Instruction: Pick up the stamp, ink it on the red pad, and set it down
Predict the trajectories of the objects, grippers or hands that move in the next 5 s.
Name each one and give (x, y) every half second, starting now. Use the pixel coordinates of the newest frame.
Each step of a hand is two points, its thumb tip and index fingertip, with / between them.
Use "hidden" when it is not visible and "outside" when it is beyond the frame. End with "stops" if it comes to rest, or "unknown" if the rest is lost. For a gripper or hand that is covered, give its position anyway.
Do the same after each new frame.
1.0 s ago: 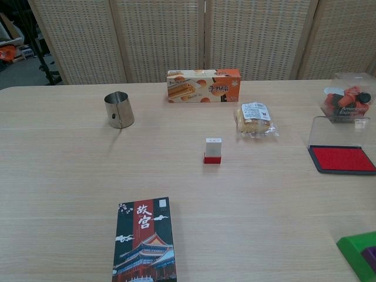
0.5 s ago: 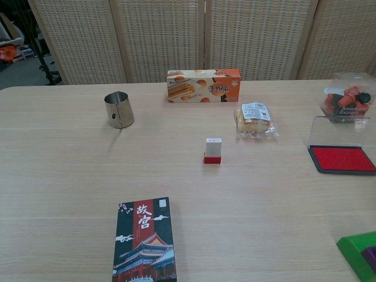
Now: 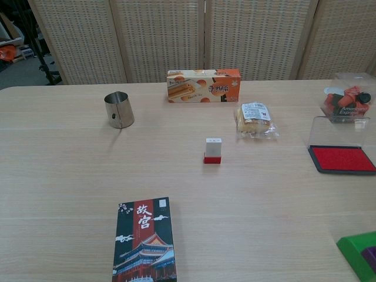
white and red stamp: (213, 151) (213, 151) (213, 151) (213, 151) (213, 151) (213, 151) (213, 151) (212, 151) (214, 144) (244, 118) (314, 116)
robot hand: outside (342, 109)/(305, 53) (272, 127)/(256, 102) (228, 137)/(222, 125) (215, 141)/(209, 129) (212, 145)/(204, 134) (213, 147)/(206, 139) (215, 147)/(211, 140) (217, 142)/(213, 134) (249, 115)/(245, 106) (321, 111)/(317, 103)

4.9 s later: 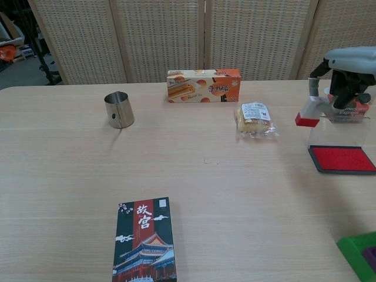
white and red stamp: (311, 112) (326, 133) (339, 148) (343, 151) (343, 152) (343, 152) (332, 138) (318, 146) (308, 172) (313, 173) (313, 174)
robot hand: (318, 107)/(314, 98) (333, 129)/(329, 121) (345, 143)/(341, 136) (349, 147)/(345, 139) (348, 150)/(345, 141) (348, 151)/(345, 141) (338, 136)/(334, 126) (323, 144)/(318, 133) (314, 170)/(310, 160) (318, 171)/(313, 161) (323, 176)/(314, 163)

